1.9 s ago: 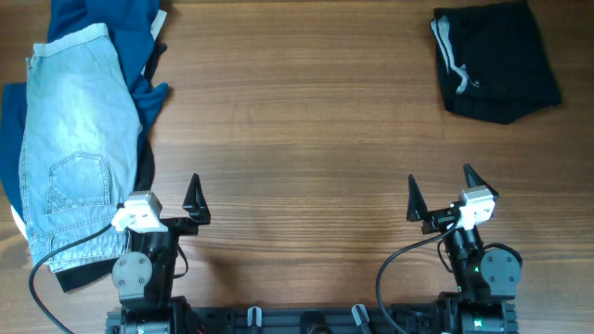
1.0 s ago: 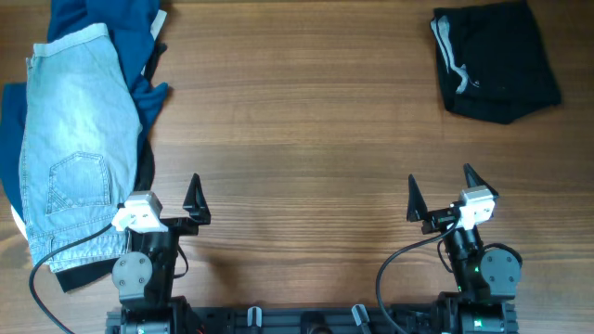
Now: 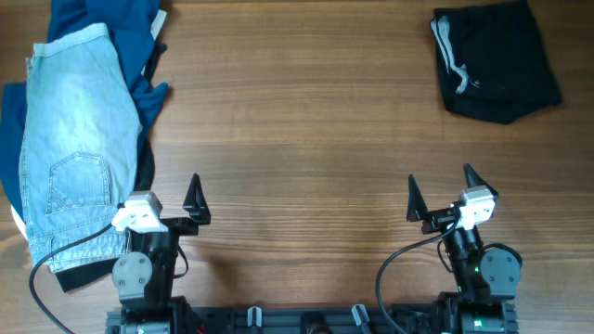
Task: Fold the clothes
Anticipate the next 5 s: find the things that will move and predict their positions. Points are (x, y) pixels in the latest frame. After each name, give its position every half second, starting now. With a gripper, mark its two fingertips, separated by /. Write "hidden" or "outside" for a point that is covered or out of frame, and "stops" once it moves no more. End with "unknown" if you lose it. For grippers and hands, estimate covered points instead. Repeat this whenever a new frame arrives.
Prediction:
robot's left gripper: (148, 179)/(195, 176) (148, 179)/(195, 176) (148, 179)/(195, 176) (148, 179)/(195, 176) (149, 178)/(196, 175) (141, 157)/(189, 150) (138, 116)/(185, 100) (91, 136)/(130, 108) (0, 193)/(27, 153) (15, 193)/(33, 174) (30, 178)/(31, 177)
robot's right gripper: (412, 172)/(460, 163) (412, 172)/(460, 163) (412, 172)/(460, 163) (414, 171)/(462, 163) (419, 167)/(470, 159) (438, 132)/(496, 124) (411, 69)/(458, 63) (400, 67)/(440, 69) (400, 68)/(439, 72) (399, 73)/(438, 78) (399, 73)/(438, 78)

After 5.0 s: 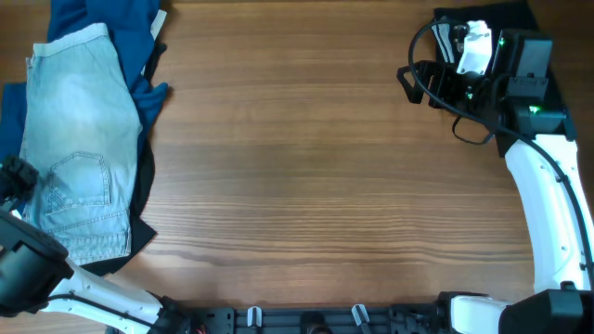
light blue denim shorts: (78, 153) (84, 138) (206, 114) (275, 115) (287, 117) (289, 117) (293, 118) (302, 122) (311, 127) (316, 130) (316, 130)
robot's left gripper: (30, 178)/(31, 177) (76, 105)/(76, 104) (302, 72)/(302, 72) (350, 96)/(386, 109) (232, 67)/(276, 59) (186, 91)/(230, 78) (189, 107)/(232, 93) (185, 107)/(229, 94) (176, 106)/(220, 93) (174, 102)/(219, 90) (216, 74)/(250, 61)
robot's right gripper: (399, 73)/(438, 78) (400, 72)/(439, 77) (467, 69)/(499, 88) (496, 77)/(524, 100) (441, 81)/(473, 92) (369, 144)/(397, 150) (368, 162)/(395, 168) (371, 162)/(384, 164) (406, 196)/(407, 196) (398, 174)/(428, 180) (386, 102)/(420, 108)

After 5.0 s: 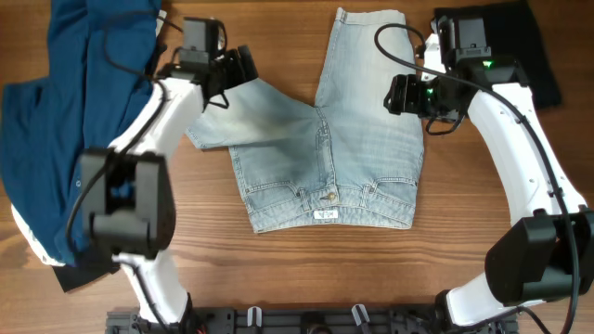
light blue denim shorts: (316, 130) (311, 130) (313, 124) (316, 119) (315, 110) (315, 110) (315, 110) (324, 113) (346, 118) stops
robot's left gripper: (216, 74)/(250, 61) (235, 73)/(263, 61) (250, 73)/(252, 72) (258, 56)/(258, 56) (260, 15)/(285, 12) (205, 67)/(248, 60) (195, 61)/(243, 57) (195, 61)/(243, 57) (213, 52)/(255, 50) (219, 72)/(251, 71) (232, 83)/(234, 83)
robot's right gripper: (386, 102)/(420, 108) (386, 102)/(419, 108) (386, 101)/(419, 108) (386, 101)/(419, 108) (385, 100)/(419, 106) (384, 117)/(418, 128) (380, 181)/(412, 193) (410, 184)/(411, 184) (423, 147)/(451, 167) (424, 121)/(452, 137) (427, 122)/(446, 132)

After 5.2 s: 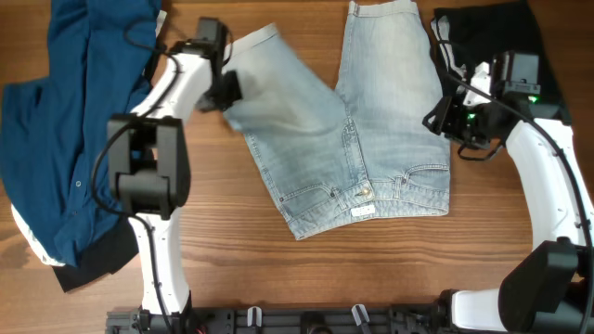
light blue denim shorts: (347, 120) (305, 142) (298, 144) (297, 144) (297, 144) (297, 144) (314, 142) (332, 141) (339, 142) (344, 142) (344, 142)
robot's left gripper: (220, 107)/(221, 107) (176, 167)/(176, 167) (124, 137)/(174, 122) (113, 110)/(162, 90) (128, 95)/(175, 75) (168, 88)/(212, 69) (173, 93)/(216, 74) (184, 84)/(227, 70) (244, 48)/(281, 47) (284, 60)/(318, 62) (292, 66)/(296, 65)
robot's right gripper: (422, 121)/(442, 130) (394, 118)/(414, 123) (383, 144)/(425, 154) (384, 173)/(421, 184) (374, 175)/(401, 182) (362, 182)/(390, 189) (378, 166)/(402, 181) (429, 112)/(461, 129) (407, 78)/(446, 90) stops

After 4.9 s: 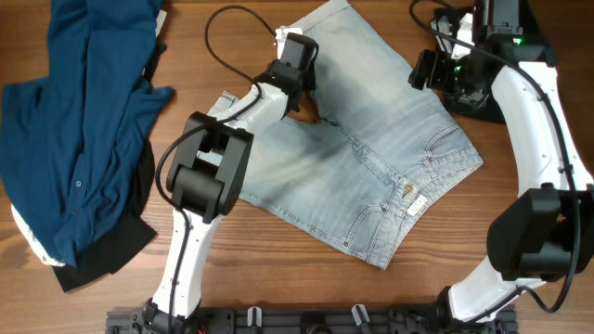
light blue denim shorts: (344, 142) (343, 142) (343, 142) (343, 142) (340, 142) (276, 130) (249, 137) (246, 138) (246, 138) (272, 128) (298, 118)
robot's left gripper: (291, 65)/(299, 65) (291, 62)/(291, 62) (312, 46)/(313, 46) (318, 60)/(318, 60) (306, 66)/(306, 66) (200, 83)/(201, 83) (160, 125)/(193, 103) (127, 64)/(170, 41) (119, 55)/(166, 31) (120, 55)/(167, 32) (129, 61)/(173, 38)
robot's right gripper: (410, 79)/(449, 92) (407, 78)/(446, 91) (407, 77)/(445, 90) (404, 77)/(441, 90) (400, 77)/(437, 90) (384, 67)/(422, 77) (354, 81)/(390, 88) (319, 94)/(319, 94) (322, 104)/(325, 104) (356, 89)/(359, 89) (358, 77)/(386, 83)

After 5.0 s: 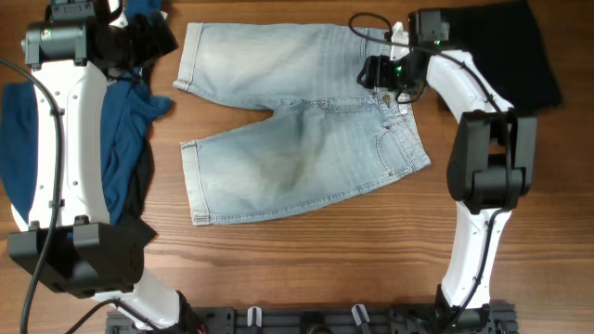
robot's left gripper: (129, 61)/(173, 38) (157, 123)/(196, 89) (186, 148)/(230, 116) (194, 193)/(226, 160) (204, 226)/(222, 198) (202, 225)/(213, 201) (202, 217)/(206, 206) (203, 207)/(203, 206) (201, 206)/(202, 205) (200, 198)/(201, 197) (173, 169)/(174, 168)
robot's right gripper: (358, 77)/(386, 83) (377, 41)/(420, 46) (400, 87)/(446, 101) (403, 115)/(447, 130) (389, 115)/(433, 124) (373, 132)/(414, 139) (373, 134)/(414, 143) (382, 161)/(412, 174) (392, 166)/(412, 176) (406, 176)/(406, 176) (434, 173)/(435, 173)

